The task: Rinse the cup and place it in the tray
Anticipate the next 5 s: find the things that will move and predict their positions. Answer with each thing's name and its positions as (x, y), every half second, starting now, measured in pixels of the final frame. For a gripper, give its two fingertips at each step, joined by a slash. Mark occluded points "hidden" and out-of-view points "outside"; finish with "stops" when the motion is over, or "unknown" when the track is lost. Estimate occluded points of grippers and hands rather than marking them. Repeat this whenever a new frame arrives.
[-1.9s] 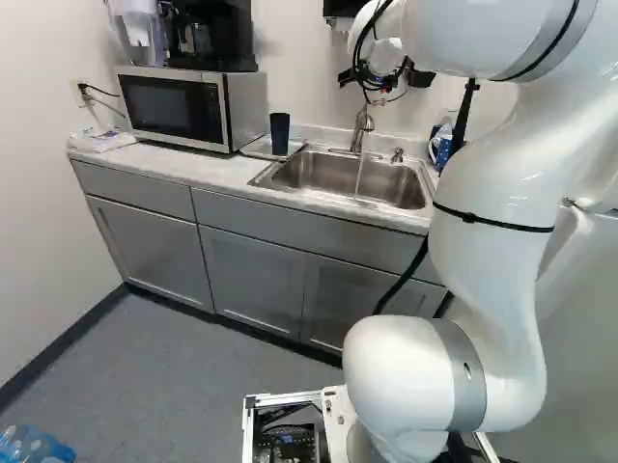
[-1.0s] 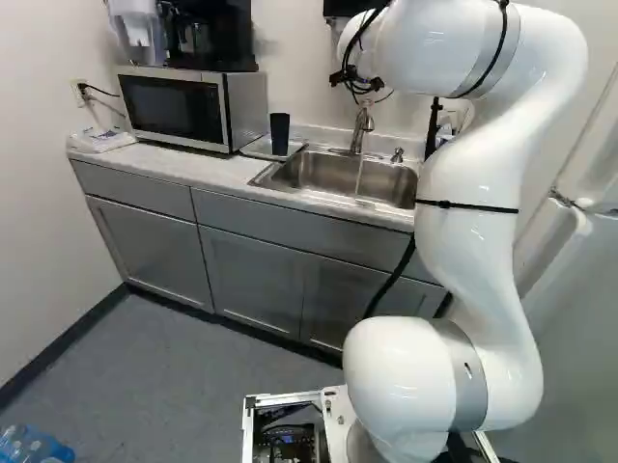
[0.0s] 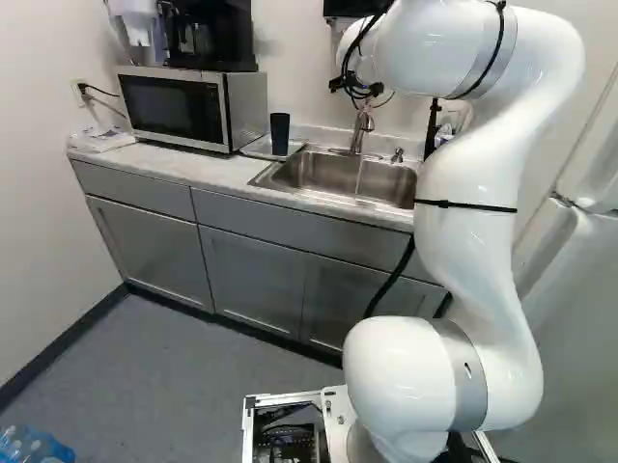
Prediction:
black gripper with red fingertips: (331, 92)/(375, 96) (330, 94)/(373, 98) (328, 96)/(371, 100) (333, 96)/(377, 100) (341, 96)/(386, 100) (346, 104)/(392, 110) (349, 120)/(394, 127) (352, 133)/(396, 142) stops

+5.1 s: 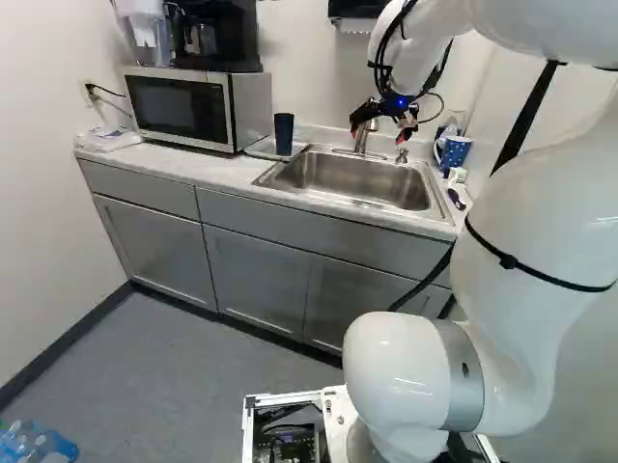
metal faucet lever: (368, 106) (380, 106) (380, 107) (354, 106) stops
black gripper with red fingertips: (352, 135)/(397, 143) (352, 135)/(397, 143) (352, 135)/(397, 143) (352, 135)/(397, 143) (352, 135)/(397, 143) (352, 135)/(397, 143) (352, 136)/(397, 143) (351, 139)/(396, 147) (348, 146)/(393, 152) (342, 156)/(389, 161) (335, 169)/(384, 173)

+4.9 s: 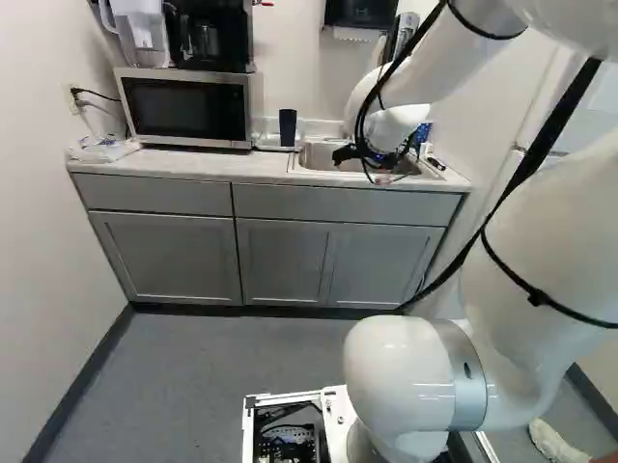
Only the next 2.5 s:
black gripper with red fingertips: (337, 166)/(385, 171) (327, 180)/(380, 184) (321, 193)/(376, 196) (317, 203)/(374, 206) (314, 210)/(372, 213) (313, 212)/(372, 215)

